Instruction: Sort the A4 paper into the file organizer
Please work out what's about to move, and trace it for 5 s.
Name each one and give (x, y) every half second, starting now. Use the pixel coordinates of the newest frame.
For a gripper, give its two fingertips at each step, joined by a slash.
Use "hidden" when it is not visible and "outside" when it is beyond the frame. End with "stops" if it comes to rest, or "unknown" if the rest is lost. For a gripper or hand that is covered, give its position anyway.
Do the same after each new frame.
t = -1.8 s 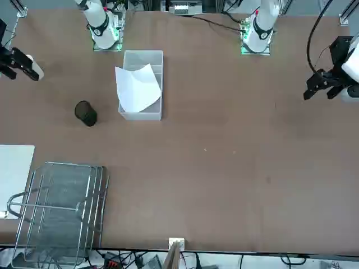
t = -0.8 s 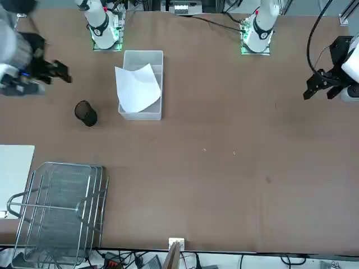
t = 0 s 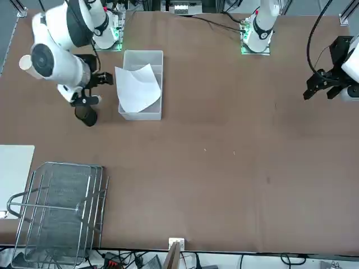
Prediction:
white A4 paper sheet: (137, 89) (137, 89) (137, 89) (137, 89) (137, 89) (134, 88) (130, 88) (114, 93) (82, 104) (52, 123) (29, 143)
left gripper: (113, 82)/(98, 85) (124, 79)/(111, 82) (125, 80)/(113, 84) (126, 82)/(115, 86) (124, 84)/(120, 85) (120, 84)/(118, 85) (116, 84)/(114, 86) (96, 85)/(95, 87) (62, 89)/(61, 90) (35, 102)/(34, 104) (17, 114)/(16, 116)

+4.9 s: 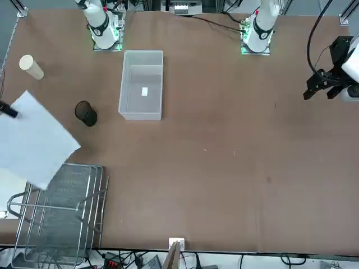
white A4 paper sheet: (31, 141) (25, 149) (19, 157) (24, 172) (26, 179) (33, 175) (39, 172) (48, 164) (50, 168) (49, 181) (51, 192)
left gripper: (17, 114)/(16, 116) outside outside (6, 157)/(4, 159) (12, 170)/(9, 173) (25, 161)/(23, 163) (39, 151)/(36, 152) (43, 141)/(40, 142) (43, 142)/(41, 144) (42, 152)/(40, 154) (46, 162)/(43, 163)

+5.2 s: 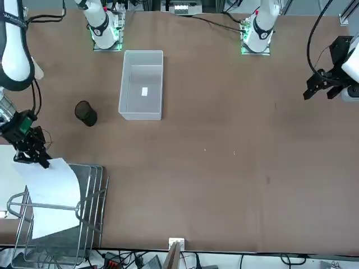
white A4 paper sheet: (52, 197) (52, 207) (52, 211) (53, 215) (55, 216) (57, 211) stops
left gripper: (48, 166)/(46, 167) (50, 174)/(48, 175) (52, 177)/(50, 178) (57, 181)/(55, 182) (61, 185)/(65, 175) (59, 180)/(66, 160) (56, 159)/(53, 140) (46, 132)/(40, 120) (42, 112)/(29, 105) (39, 93)/(18, 93) (40, 87)/(18, 88)

